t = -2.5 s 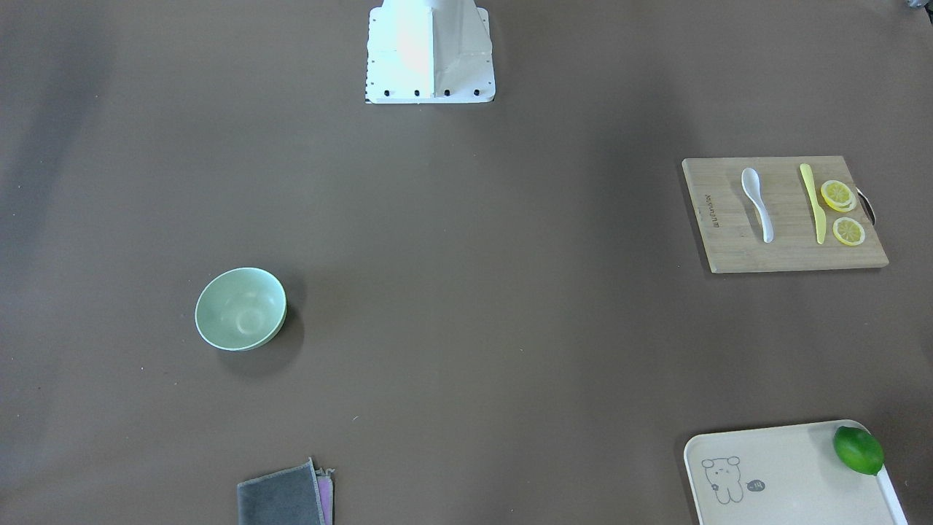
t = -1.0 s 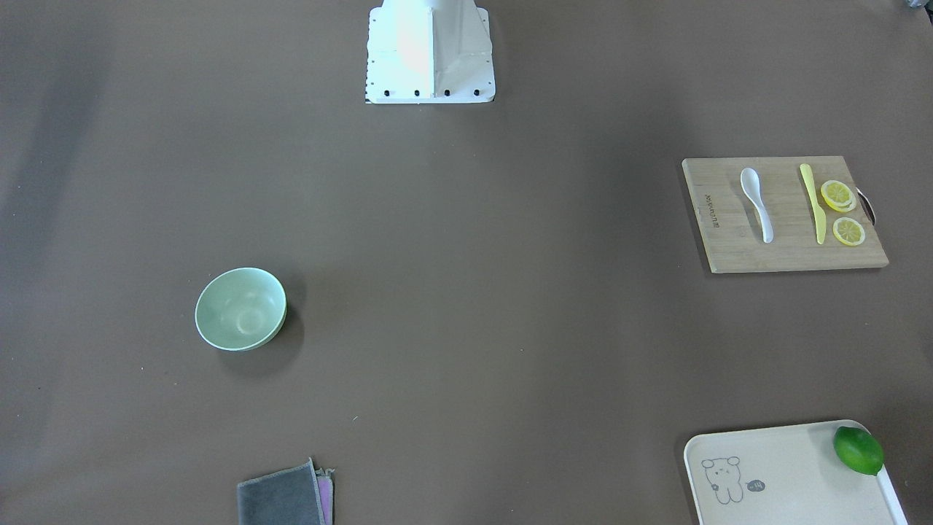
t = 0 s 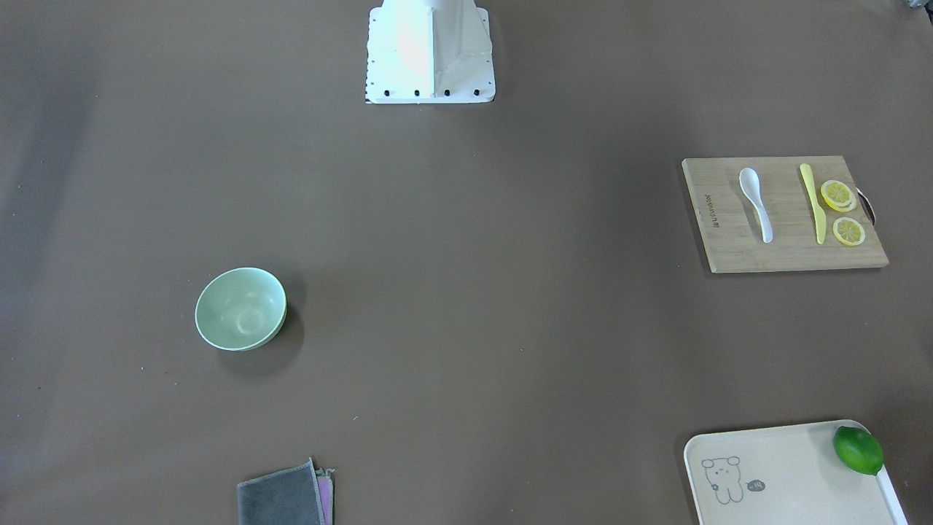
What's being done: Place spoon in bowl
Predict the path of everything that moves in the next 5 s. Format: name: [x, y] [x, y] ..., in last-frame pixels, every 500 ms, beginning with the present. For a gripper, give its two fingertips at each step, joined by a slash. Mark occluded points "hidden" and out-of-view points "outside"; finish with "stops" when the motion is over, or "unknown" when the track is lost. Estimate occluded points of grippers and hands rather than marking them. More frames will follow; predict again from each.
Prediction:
light green bowl: [241, 309] [241, 309] [241, 309] [241, 309] [241, 309] [243, 309] [269, 307] [295, 305] [338, 291] [409, 256] [448, 238]
robot's left gripper: outside outside/[907, 188] outside/[890, 186] outside/[889, 182] outside/[889, 181] outside/[888, 182] outside/[885, 184] outside/[884, 190] stops
robot's right gripper: outside outside [14, 223]/outside [187, 264]/[147, 254] [214, 268]/[193, 262] [221, 283]/[202, 277] [221, 296]/[202, 290] [237, 297]/[235, 297] [321, 271]/[319, 270] [402, 220]/[400, 220] [421, 220]/[416, 218]

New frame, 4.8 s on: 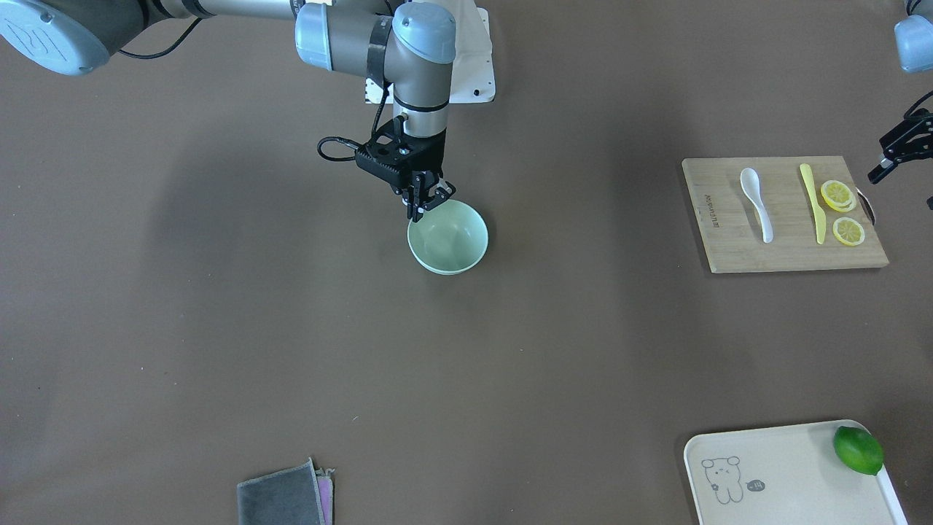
white spoon: [757, 201] [757, 201] [757, 201] [757, 201] [757, 201] [753, 202] [733, 203] [667, 207] [548, 213] [460, 226] [452, 254]
robot's left gripper: outside/[878, 190] [926, 216]/[872, 192] [864, 215]/[817, 203] [816, 208]/[773, 203] [789, 221]/[756, 219] [773, 235]/[753, 233] [752, 231]/[744, 230] [678, 241]/[671, 239] [516, 240]/[509, 240] [474, 247]/[464, 246] [507, 233]/[472, 227]
robot's right gripper: [418, 218]/[415, 217] [430, 225]/[405, 213] [350, 229]/[294, 213] [160, 218]/[96, 217] outside outside outside outside stops

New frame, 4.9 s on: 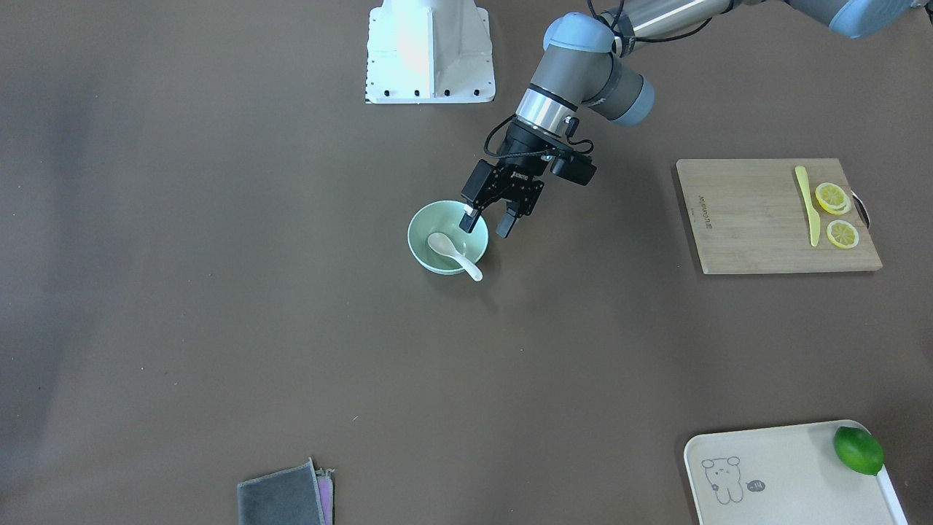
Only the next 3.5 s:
robot's left gripper: [497, 239]/[463, 233] [616, 204]/[576, 196] [808, 181]/[758, 166] outside/[875, 149] outside outside outside outside

